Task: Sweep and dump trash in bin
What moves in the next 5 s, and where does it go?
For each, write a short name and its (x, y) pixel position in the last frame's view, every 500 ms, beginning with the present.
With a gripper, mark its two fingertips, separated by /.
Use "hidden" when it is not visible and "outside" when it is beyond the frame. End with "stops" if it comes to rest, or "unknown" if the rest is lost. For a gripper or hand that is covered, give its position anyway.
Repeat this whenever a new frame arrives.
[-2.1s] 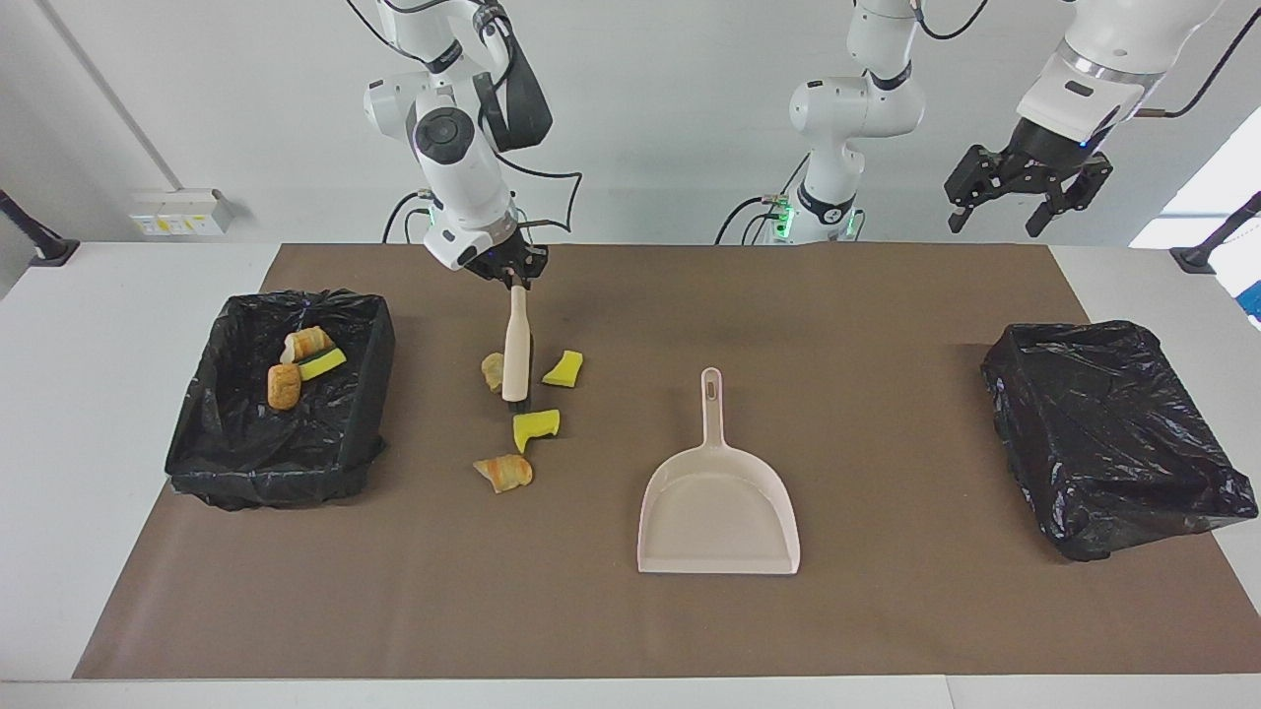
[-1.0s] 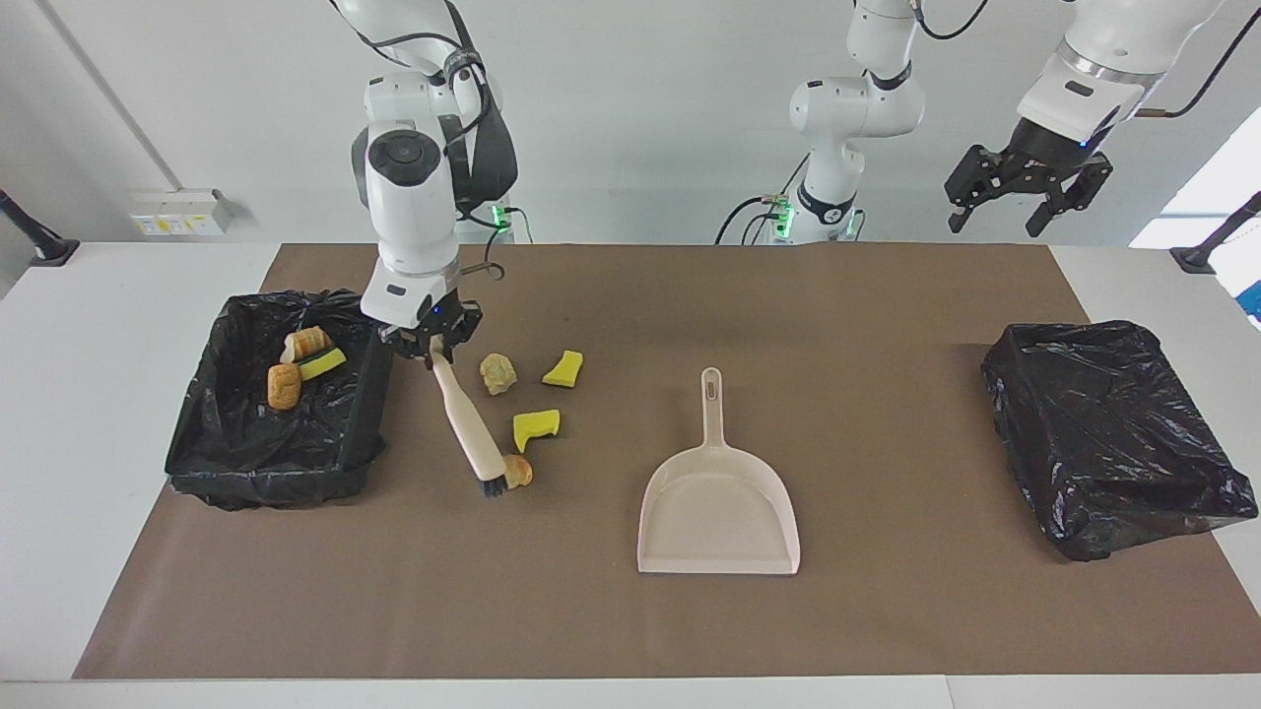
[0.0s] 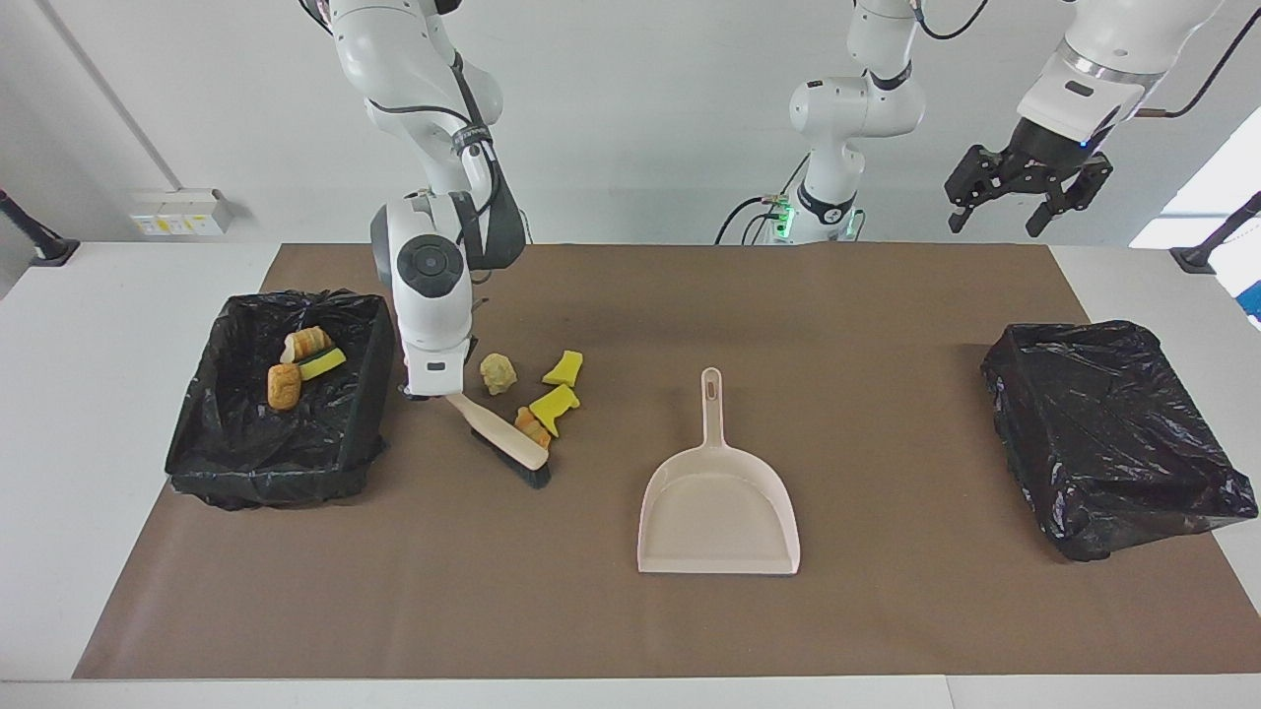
beige hand brush: (493, 431) (504, 386) (472, 391) (413, 392) (426, 353) (458, 332) (473, 332) (477, 335) (481, 335) stops
golden croissant piece: (532, 427) (548, 390) stops
small yellow sponge piece: (564, 368) (581, 341) stops
larger yellow sponge piece: (554, 406) (575, 365) stops
robot's right gripper: (436, 392)/(447, 381) (462, 354)/(471, 343) (421, 355)/(434, 345) (380, 333)/(397, 330) (423, 293)/(437, 292) (465, 278)/(478, 278) (474, 280)/(487, 281) (476, 282)/(490, 283) (479, 282)/(493, 282) stops

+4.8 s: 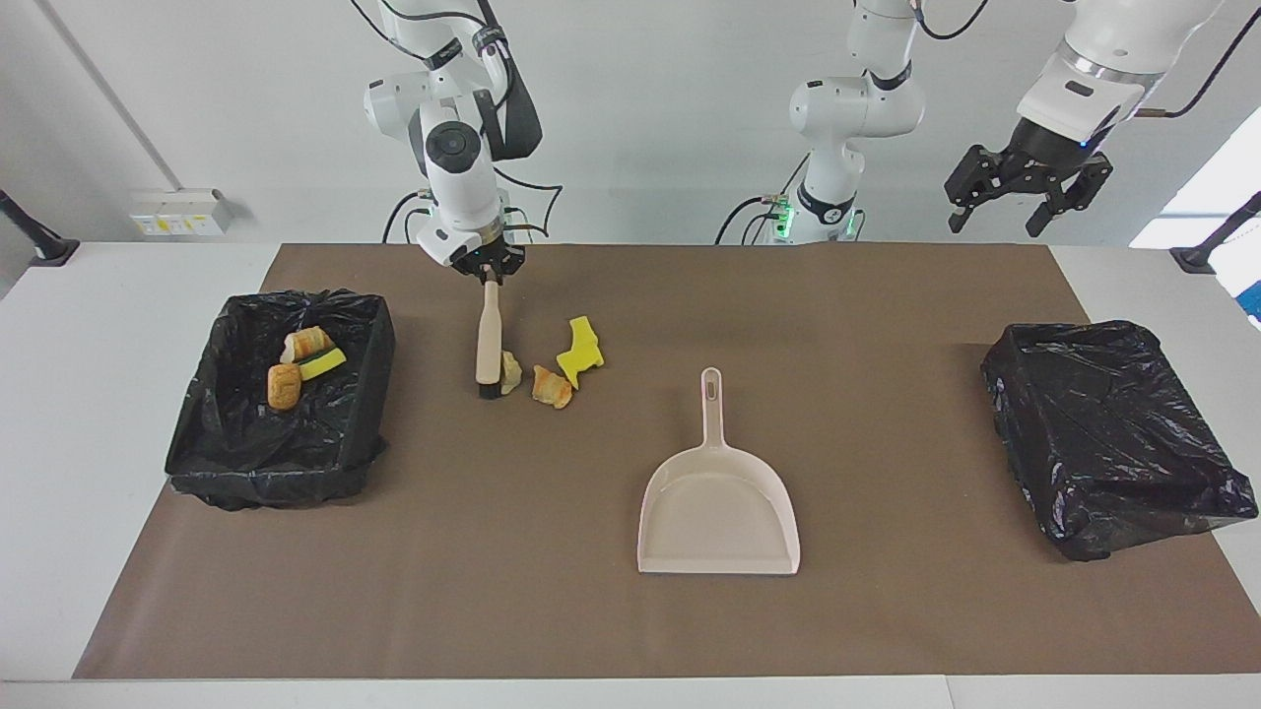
beige dustpan: (717, 496) (717, 496) (717, 496) (717, 496) (717, 496) (717, 496) (717, 496) (708, 492) (689, 494) stops
robot's left gripper: (959, 227)/(1031, 230) (959, 227)/(1031, 230) (959, 227)/(1031, 230) (950, 228)/(1023, 233) (827, 319)/(896, 333) (762, 420)/(823, 431) (697, 445)/(753, 454) (712, 452)/(740, 456) (708, 445)/(750, 452) (687, 420)/(731, 434) (708, 429)/(729, 437)

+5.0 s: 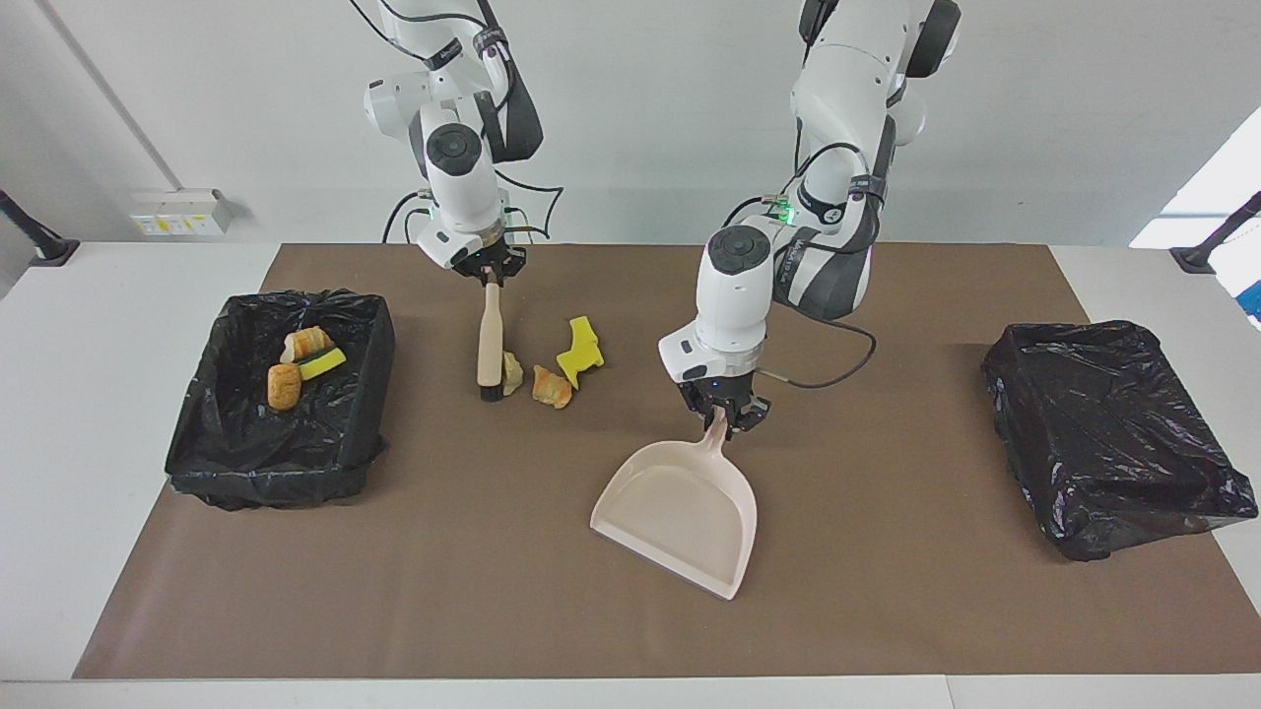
beige hand brush: (489, 335) (489, 335) (489, 335) (494, 335) (533, 332) (581, 327) (633, 320) (590, 328) (550, 351) (620, 339) (645, 328)
beige dustpan: (682, 500) (701, 463) (721, 402) (680, 359) (676, 356) (674, 357) (681, 362) (701, 379) (702, 383) (709, 387) (717, 391)
golden croissant piece: (552, 388) (552, 388) (552, 388) (552, 388) (572, 393) (591, 399) (599, 404) (599, 404) (607, 403) (656, 400) (675, 404)
pale bread chunk: (508, 372) (508, 372) (508, 372) (512, 372) (552, 366) (601, 360) (665, 362) (678, 377) (680, 381) (686, 387) (700, 402)
small yellow sponge piece: (583, 337) (583, 337) (583, 337) (583, 337) (591, 336) (613, 334) (679, 332) (692, 347) (692, 351) (699, 354) (706, 363)
larger yellow sponge piece: (577, 360) (577, 360) (577, 360) (577, 360) (601, 364) (635, 365) (694, 364) (712, 381) (714, 385) (721, 389) (730, 397)
robot's left gripper: (709, 429)/(729, 437) (748, 396)/(763, 407) (779, 349)/(788, 362) (739, 322)/(742, 335) (735, 325)/(737, 338) (735, 331)/(737, 343) (746, 338)/(749, 350) (766, 351)/(771, 364) (766, 352)/(772, 365) (772, 354)/(778, 367) (780, 363)/(787, 376)
robot's right gripper: (487, 284)/(500, 284) (487, 284)/(500, 284) (487, 284)/(500, 284) (492, 283)/(506, 282) (519, 275)/(532, 274) (577, 278)/(589, 276) (628, 264)/(640, 260) (568, 274)/(582, 271) (532, 300)/(546, 298) (611, 282)/(624, 280) (630, 278)/(642, 274)

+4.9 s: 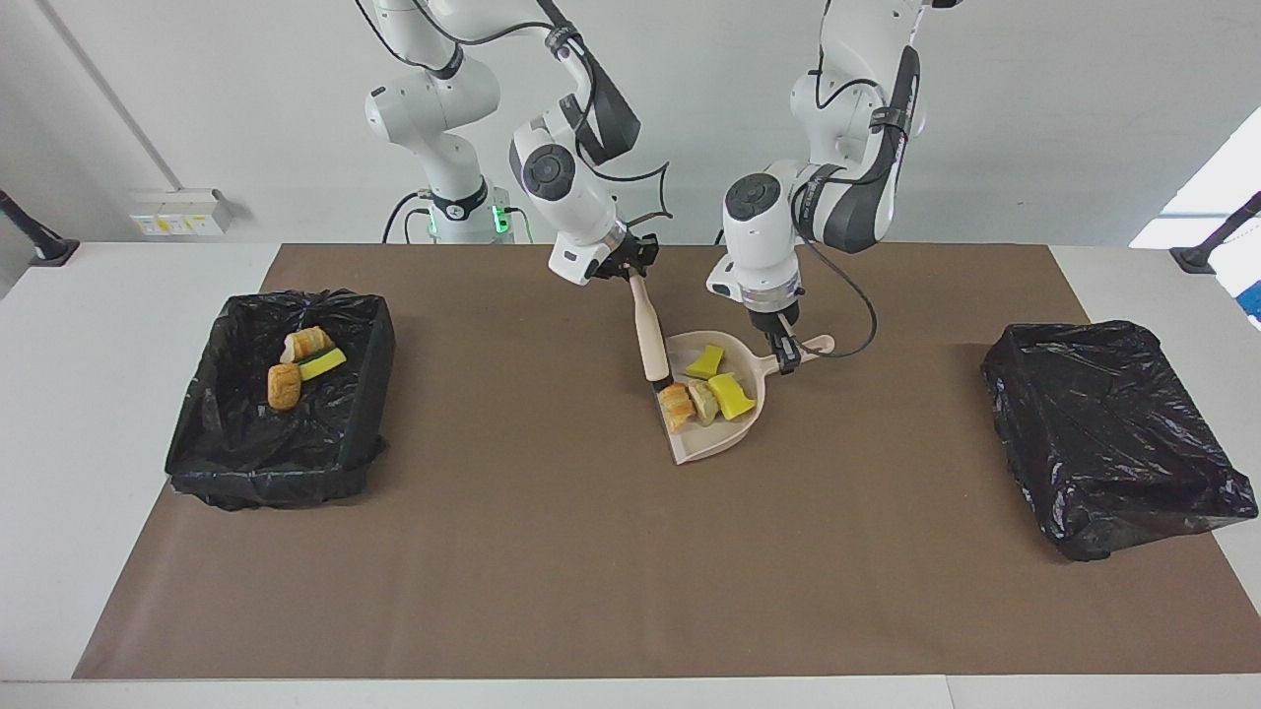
beige hand brush: (648, 329) (625, 323) (624, 314) (655, 291) (679, 291) stops
beige dustpan: (717, 390) (713, 398) (774, 398) (895, 383) (1057, 363) (1162, 376) (1203, 390) (1236, 381) (1255, 385) (1251, 387) (1140, 424)
golden croissant piece: (676, 404) (668, 410) (728, 409) (852, 398) (1022, 377) (1107, 393) (1071, 416) (1111, 439) stops
pale bread chunk: (701, 402) (694, 406) (755, 406) (880, 393) (1048, 367) (1147, 382) (1175, 401) (1083, 423) (1072, 425) stops
small yellow sponge piece: (705, 362) (707, 370) (765, 369) (878, 352) (1032, 330) (1139, 342) (1180, 358) (1193, 360) (1180, 381) (1160, 388) (1155, 390)
larger yellow sponge piece: (731, 396) (725, 407) (786, 408) (914, 393) (1083, 371) (1191, 384) (1222, 398) (1213, 405) (1184, 438) stops
robot's left gripper: (780, 361)/(786, 373) (783, 382)/(786, 395) (818, 397)/(822, 411) (953, 374)/(962, 389) (1141, 332)/(1158, 346) (1259, 348)/outside outside outside outside outside outside
robot's right gripper: (629, 278)/(642, 273) (608, 270)/(621, 266) (586, 268)/(600, 265) (643, 237)/(657, 236) (674, 253)/(687, 252) (671, 250)/(684, 250) (645, 247)/(691, 243) (586, 235)/(640, 225) (506, 259)/(565, 242) (411, 281)/(474, 261) (317, 284)/(384, 275)

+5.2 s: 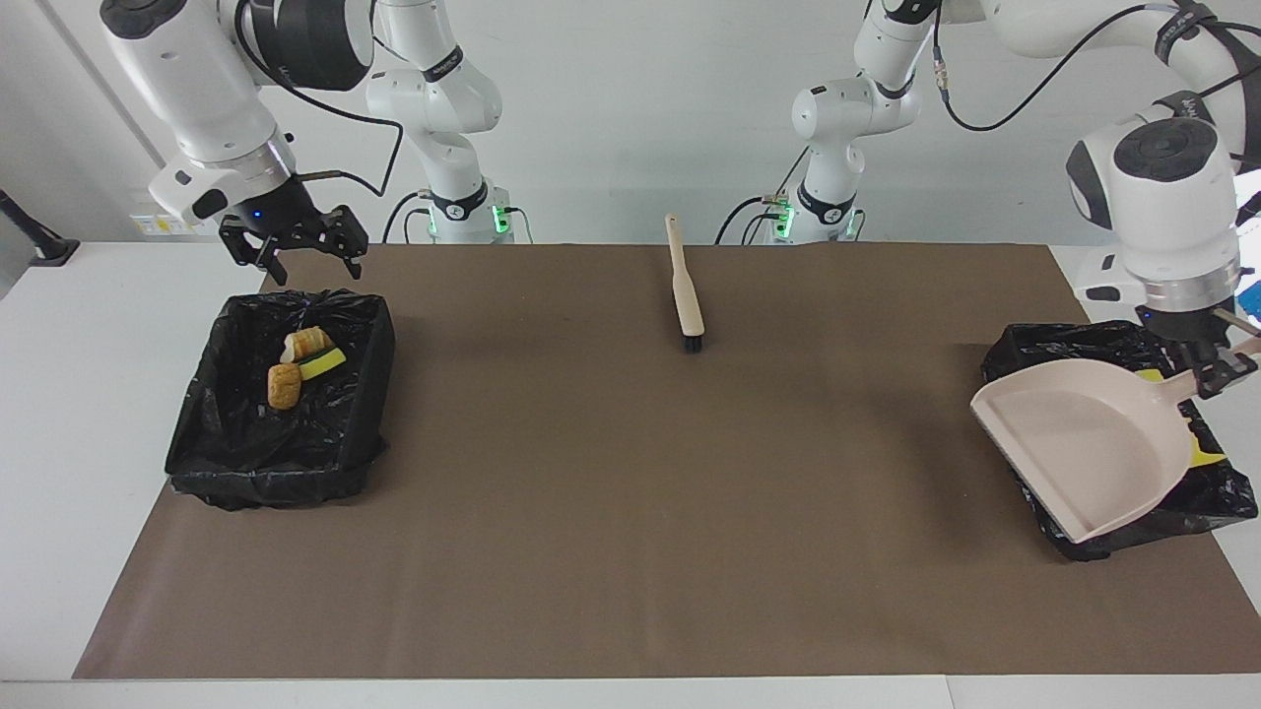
beige dustpan: (1094, 439) (950, 497) (829, 502) (761, 488) (726, 488) (704, 494) stops
robot's left gripper: (1203, 374)/(1223, 389) (1003, 423)/(1024, 435) (846, 424)/(867, 430) (758, 403)/(779, 406) (717, 412)/(736, 414) (687, 420)/(705, 420) (688, 431)/(709, 430) (718, 427)/(778, 423) (878, 338)/(945, 341) (950, 247)/(1022, 253) (961, 218)/(1035, 223)

